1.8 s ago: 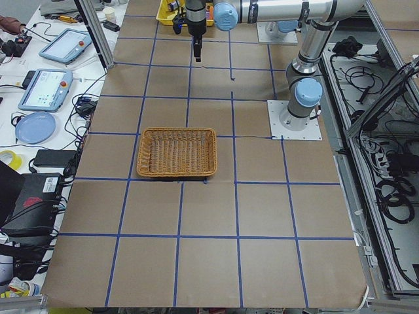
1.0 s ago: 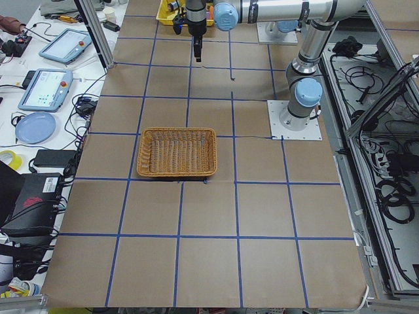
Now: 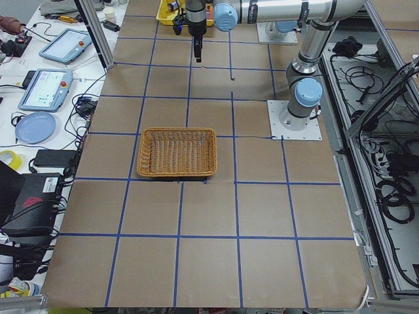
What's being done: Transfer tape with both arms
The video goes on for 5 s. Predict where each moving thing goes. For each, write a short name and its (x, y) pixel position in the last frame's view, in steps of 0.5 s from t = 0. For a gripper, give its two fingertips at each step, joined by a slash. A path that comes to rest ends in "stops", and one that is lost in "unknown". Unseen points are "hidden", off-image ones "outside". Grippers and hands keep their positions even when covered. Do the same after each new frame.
yellow tape roll: hidden hidden hidden hidden hidden hidden hidden hidden hidden (168, 15) (167, 26)
robot's right gripper: outside outside outside outside outside (189, 3)/outside (189, 7)/(187, 4) (188, 4)/(187, 2) outside (172, 1)/outside (163, 25)/(163, 23)

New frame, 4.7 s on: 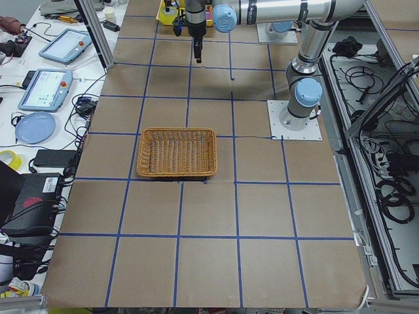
yellow tape roll: (168, 15) (167, 33) (166, 52) (165, 61) stops
robot's left gripper: (200, 63)/(200, 50) (199, 64)/(200, 50) (199, 65)/(200, 51) (199, 65)/(200, 52) (191, 62)/(192, 48) (176, 57)/(178, 43) (168, 55)/(170, 41) (161, 62)/(163, 48) (163, 73)/(165, 60) (166, 74)/(167, 61) (168, 70)/(168, 67)
robot's right gripper: (168, 11)/(167, 9) (162, 37)/(162, 35) (165, 53)/(165, 51) (165, 55)/(166, 49) (169, 35)/(169, 25) (183, 2)/outside outside stops

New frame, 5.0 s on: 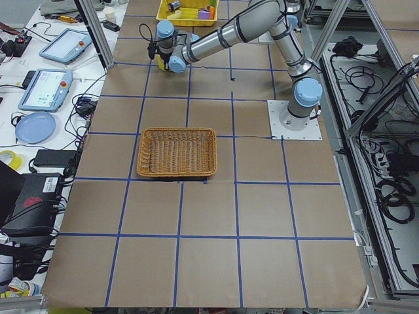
yellow tape roll: (167, 62) (168, 64) (172, 83) (177, 103) (182, 122) (186, 140) (188, 151) stops
robot's left gripper: (168, 70)/(168, 67) (168, 73)/(168, 70) (169, 82)/(169, 79) (174, 107)/(174, 103) (185, 138)/(185, 133) (189, 158)/(189, 154) (186, 166)/(186, 158) (175, 153)/(176, 137) (172, 96)/(172, 81) (186, 61)/(186, 47) (193, 57)/(194, 44)

